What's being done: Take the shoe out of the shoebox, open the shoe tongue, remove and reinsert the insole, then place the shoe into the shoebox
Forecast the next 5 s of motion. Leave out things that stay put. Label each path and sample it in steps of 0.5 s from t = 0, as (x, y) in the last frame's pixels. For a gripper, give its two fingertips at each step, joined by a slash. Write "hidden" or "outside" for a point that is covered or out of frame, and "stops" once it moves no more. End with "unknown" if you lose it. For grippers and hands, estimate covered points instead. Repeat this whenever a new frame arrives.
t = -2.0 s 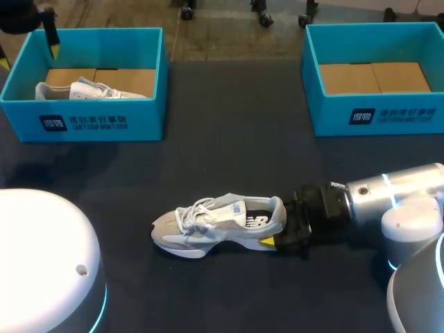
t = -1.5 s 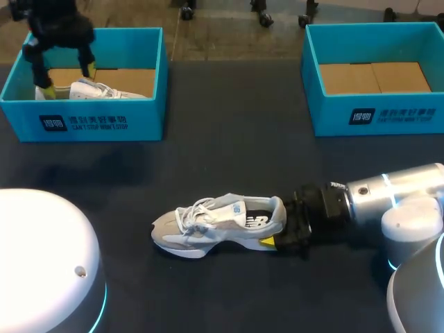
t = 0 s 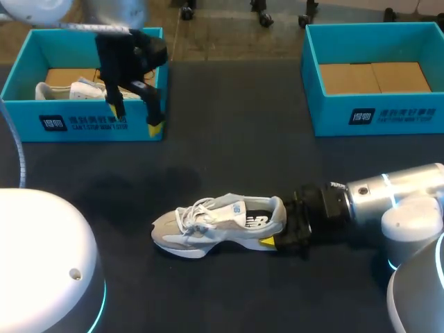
robot's left gripper: (122, 117)/(152, 133) (153, 156)/(193, 162) (183, 180)/(224, 183) (203, 195)/(243, 198) (212, 205)/(248, 210) (206, 209)/(236, 216) (215, 206)/(219, 207) (198, 199)/(200, 199) (173, 208)/(175, 209) (163, 221)/(175, 220) (157, 209)/(180, 209)

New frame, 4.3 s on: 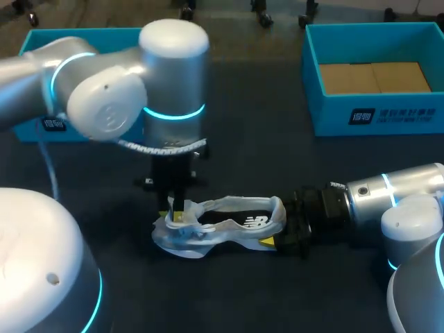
robot's left gripper: (169, 217)/(173, 217) (154, 220)/(176, 219) (169, 189)/(193, 190) (191, 178)/(195, 180) (201, 183)/(201, 183) (230, 199)/(230, 199) (246, 204)/(246, 205) (252, 218)/(252, 219) (237, 230)/(237, 230) (228, 233)/(227, 240) (230, 224)/(229, 239)

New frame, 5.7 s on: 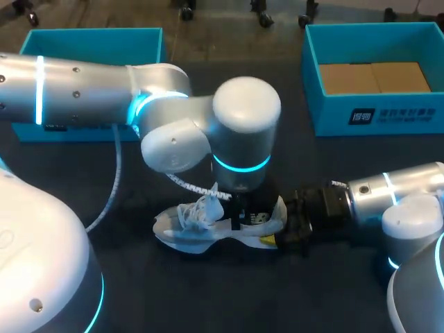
blue and black insole: (222, 223) (223, 218) (224, 215) (230, 211) (240, 212) (241, 213) (242, 213) (243, 213) (243, 214) (243, 213) (252, 207)
robot's left gripper: (232, 220)/(232, 221) (232, 214)/(232, 215) (225, 203)/(225, 204) (234, 200)/(234, 201) (249, 194)/(252, 212) (248, 198)/(251, 213) (257, 206)/(257, 207) (249, 201)/(254, 224) (252, 203)/(256, 222) (254, 200)/(259, 218) (263, 202)/(264, 204)

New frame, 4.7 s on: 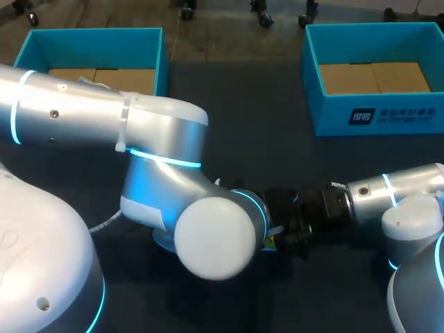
blue and black insole: (243, 213) (258, 203) (284, 182) (295, 157) (286, 144) (265, 123) (241, 105) (218, 95) (201, 95) (196, 91) (197, 81)
robot's left gripper: (255, 204)/(258, 211) (273, 195)/(274, 197) (305, 174)/(306, 175) (322, 147)/(322, 148) (320, 136)/(320, 138) (289, 95)/(289, 96) (263, 96)/(263, 97) (230, 75)/(229, 76) (203, 85)/(203, 87) (201, 82)/(201, 84) (199, 66)/(199, 67)

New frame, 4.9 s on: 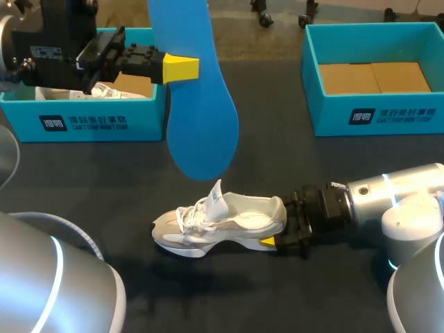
grey and white sneaker: (219, 225) (219, 225) (219, 225) (219, 225) (219, 225) (219, 225) (219, 225) (219, 225) (218, 224) (214, 221) (211, 216)
robot's right gripper: (259, 242)/(256, 214) (267, 243)/(265, 211) (278, 233)/(278, 202) (274, 221)/(278, 192) (251, 212)/(262, 186) (256, 220)/(265, 189) (253, 216)/(260, 184) (244, 216)/(249, 186) (248, 218)/(250, 201) (250, 210)/(250, 209) (241, 212)/(242, 211)

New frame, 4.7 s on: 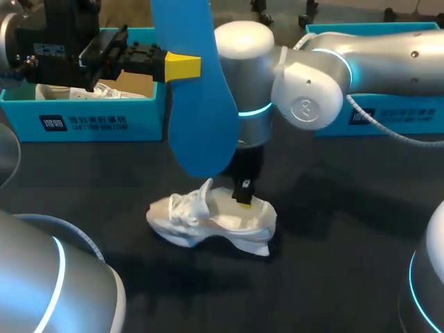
grey and white sneaker: (212, 219) (210, 214) (217, 208) (231, 199) (241, 203) (243, 207) stops
blue and black insole: (198, 80) (198, 80) (198, 80) (198, 80) (198, 80) (198, 80) (198, 80) (198, 80) (199, 80) (202, 70) (210, 68)
robot's left gripper: (201, 65)/(200, 66) (201, 65)/(200, 66) (201, 65)/(200, 66) (201, 65)/(200, 66) (201, 65)/(200, 66) (201, 65)/(200, 66) (201, 65)/(200, 66) (201, 65)/(200, 66) (201, 65)/(200, 66) (206, 56)/(205, 59) (216, 54)/(215, 57)
robot's right gripper: (247, 208)/(247, 207) (243, 213)/(244, 212) (249, 212)/(251, 212) (257, 215)/(259, 215) (260, 226)/(261, 226) (260, 231)/(262, 231) (246, 218)/(269, 222) (259, 200)/(291, 205) (282, 164)/(305, 177) (296, 147)/(304, 168) (297, 137)/(298, 163)

